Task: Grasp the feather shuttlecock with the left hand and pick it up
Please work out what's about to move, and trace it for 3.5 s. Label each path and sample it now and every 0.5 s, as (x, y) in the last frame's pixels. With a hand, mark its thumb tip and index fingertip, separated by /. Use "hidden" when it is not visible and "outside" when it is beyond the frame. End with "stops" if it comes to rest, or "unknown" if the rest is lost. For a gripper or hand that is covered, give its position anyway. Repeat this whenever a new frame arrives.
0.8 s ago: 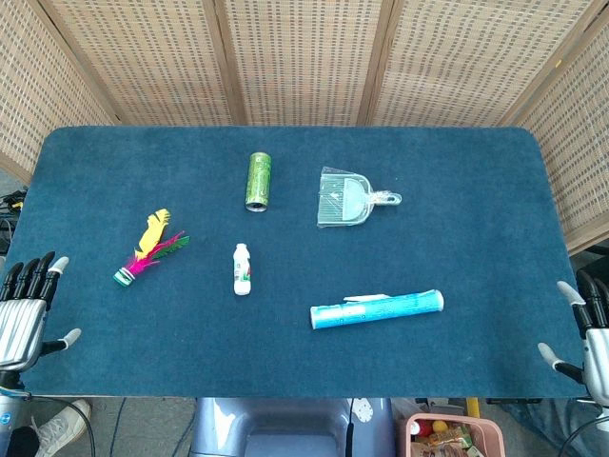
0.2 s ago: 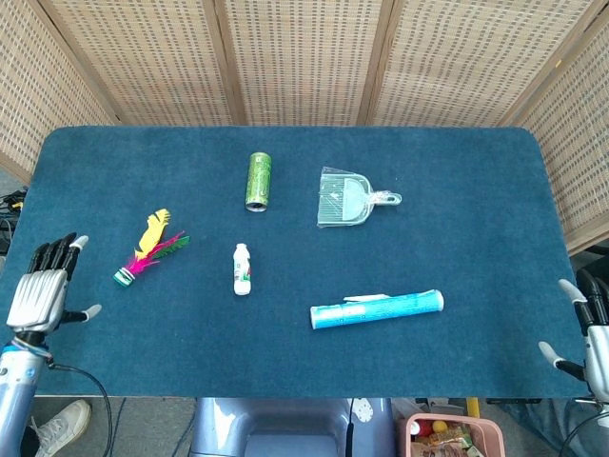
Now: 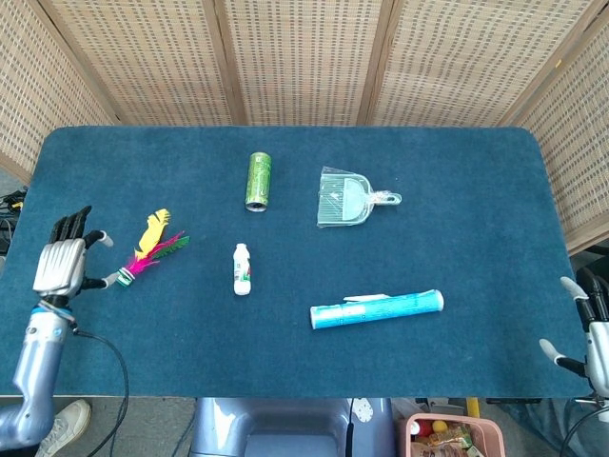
colorful feather shuttlecock: (149, 248) (149, 248) (149, 248) (149, 248) (165, 235) (174, 226) (166, 237) (146, 244)
left robot hand: (117, 275)/(111, 245) (163, 246)/(159, 227) (172, 250)/(170, 236) (173, 248)/(171, 241) (167, 238)/(165, 232) (162, 231)/(160, 226) (165, 239)/(162, 232) (153, 261)/(128, 213)

